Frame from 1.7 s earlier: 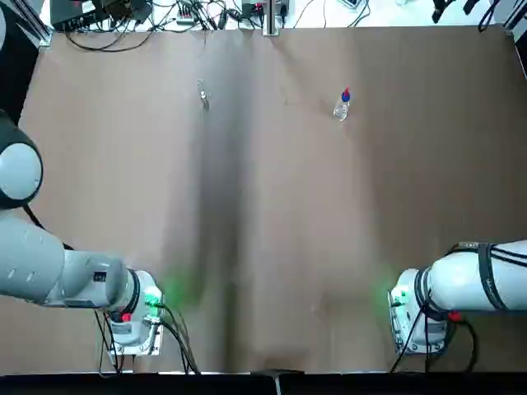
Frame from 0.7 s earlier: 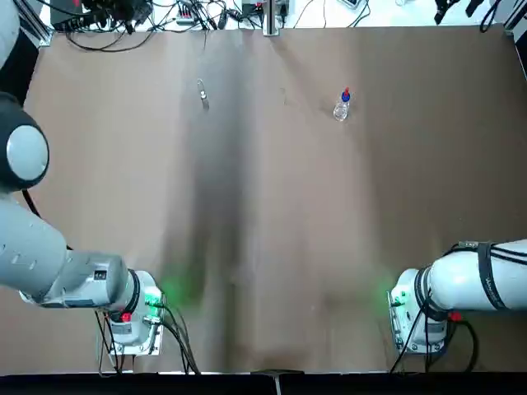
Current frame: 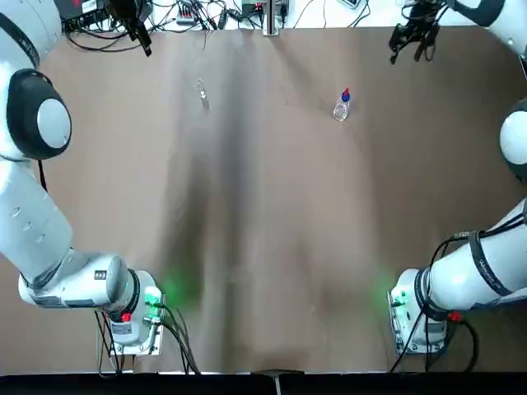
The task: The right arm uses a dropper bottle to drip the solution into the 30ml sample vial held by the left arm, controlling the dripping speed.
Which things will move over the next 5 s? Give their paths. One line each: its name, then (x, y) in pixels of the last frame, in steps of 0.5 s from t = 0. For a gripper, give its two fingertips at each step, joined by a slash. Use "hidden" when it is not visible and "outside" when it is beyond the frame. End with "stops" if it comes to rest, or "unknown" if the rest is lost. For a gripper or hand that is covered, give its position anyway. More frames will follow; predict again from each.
left gripper: (149, 55)/(145, 43) (163, 70)/(161, 55) (177, 85)/(176, 67) (186, 98)/(186, 77) (194, 99)/(195, 77) (198, 97)/(198, 76) (201, 95)/(200, 75) (202, 94)/(202, 77) stops
right gripper: (392, 63)/(417, 60) (368, 70)/(389, 69) (343, 77)/(361, 77) (343, 85)/(355, 86) (343, 90)/(353, 91) (344, 91)/(352, 92) stops

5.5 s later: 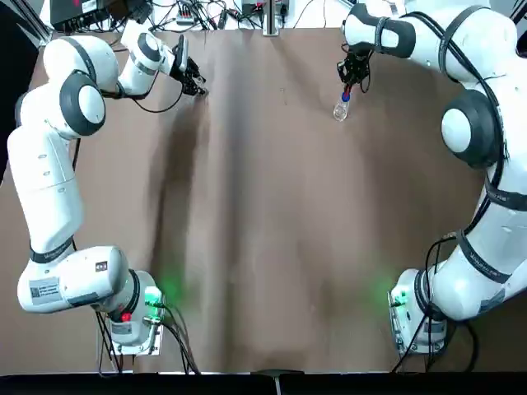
clear glass sample vial: (202, 89) (202, 88) (202, 86) (216, 78) (234, 75) (254, 81) (267, 86) (277, 92) (282, 94) (283, 90) (284, 89)
dropper with red bulb: (345, 96) (345, 96) (346, 94) (347, 91) (349, 88) (351, 82) (351, 76) (344, 72) (333, 67) (326, 63) (319, 63)
left gripper: (205, 92)/(205, 81) (207, 92)/(206, 85) (207, 92)/(206, 83) (220, 85)/(220, 77) (237, 85)/(238, 77) (256, 93)/(257, 84) (267, 99)/(268, 90) (277, 104)/(278, 96) (281, 106)/(283, 97) stops
right gripper: (345, 92)/(348, 93) (345, 90)/(349, 91) (348, 86)/(352, 86) (349, 83)/(353, 84) (350, 79)/(354, 80) (353, 73)/(357, 74) (353, 67)/(357, 68) (346, 63)/(351, 64) (335, 58)/(339, 59) (329, 53)/(333, 55) (323, 53)/(327, 55)

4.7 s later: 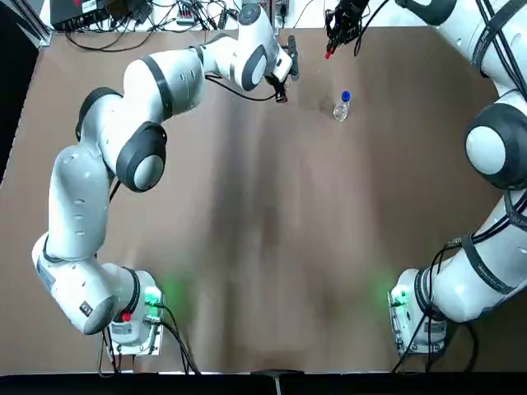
dropper with red bulb: (324, 62) (315, 64) (307, 66) (302, 65) (300, 65) (298, 69) (296, 73) stops
right gripper: (327, 52)/(331, 53) (319, 54)/(323, 56) (311, 56)/(315, 59) (306, 55)/(310, 58) (304, 55)/(308, 57) (302, 59)/(306, 62) (300, 63)/(304, 66) stops

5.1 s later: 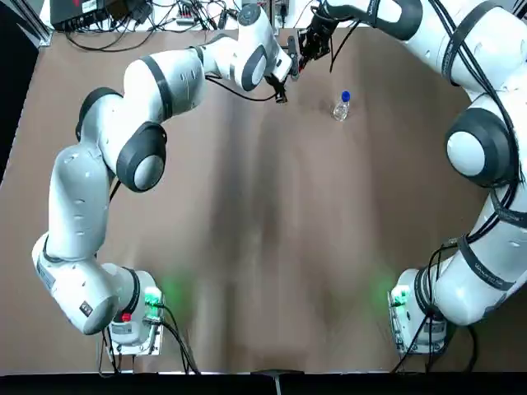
clear glass sample vial: (284, 89) (284, 89) (283, 88) (277, 84) (262, 74) (246, 74) (228, 76) (208, 80) (201, 87) (197, 89) (196, 88)
dropper with red bulb: (295, 74) (296, 73) (299, 69) (304, 64) (313, 62) (336, 66) (355, 69) (357, 67) (354, 73) (352, 76) (351, 78)
left gripper: (283, 102)/(285, 94) (283, 102)/(285, 94) (282, 101)/(284, 93) (276, 96)/(278, 88) (262, 86)/(264, 78) (247, 84)/(248, 76) (230, 84)/(232, 76) (210, 88)/(213, 79) (204, 94)/(204, 86) (199, 97)/(200, 86) (196, 99)/(198, 81)
right gripper: (299, 65)/(303, 67) (301, 63)/(305, 66) (303, 58)/(308, 61) (309, 53)/(313, 56) (317, 51)/(321, 54) (339, 55)/(343, 57) (357, 58)/(361, 59) (360, 56)/(364, 57) (356, 63)/(360, 64) (354, 67)/(358, 68) (352, 68)/(356, 69)

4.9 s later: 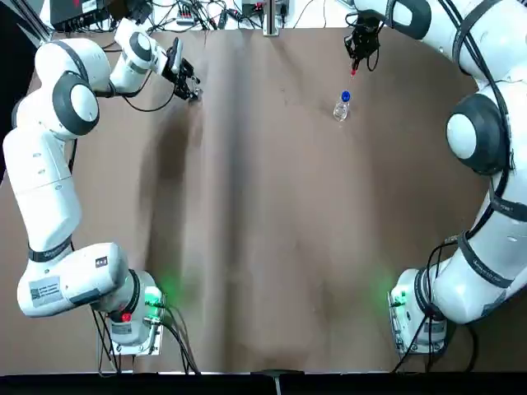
dropper with red bulb: (351, 78) (350, 79) (350, 79) (350, 78) (350, 80) (350, 82) (350, 83) (350, 84) (349, 86) (348, 88) (347, 92)
left gripper: (196, 99)/(198, 81) (192, 96)/(196, 74) (176, 74)/(177, 53) (177, 51)/(171, 33) (188, 39)/(173, 26) (184, 43)/(160, 35) (169, 38)/(143, 30) (155, 32)/(126, 24) (144, 26)/(114, 20) (142, 23)/(112, 21) (143, 24)/(111, 26)
right gripper: (352, 68)/(357, 69) (352, 69)/(356, 70) (352, 69)/(356, 70) (352, 68)/(356, 69) (352, 70)/(356, 71) (352, 72)/(356, 73) (352, 73)/(356, 73) (352, 74)/(356, 75) (351, 76)/(355, 77) (350, 78)/(354, 78) (349, 81)/(354, 81)

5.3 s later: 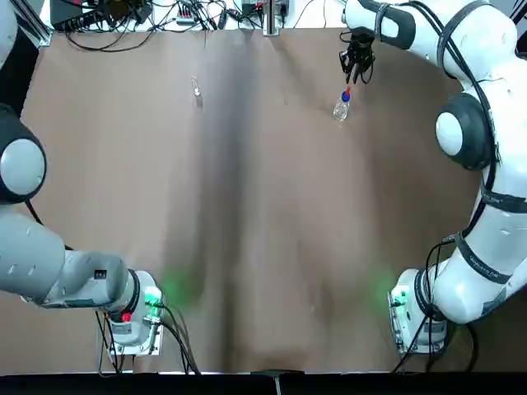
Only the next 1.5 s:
left gripper: (140, 25)/(110, 27) (125, 20)/(95, 22) stops
right gripper: (347, 83)/(354, 83) (346, 70)/(364, 71) (376, 42)/(396, 43) (403, 24)/(424, 26)

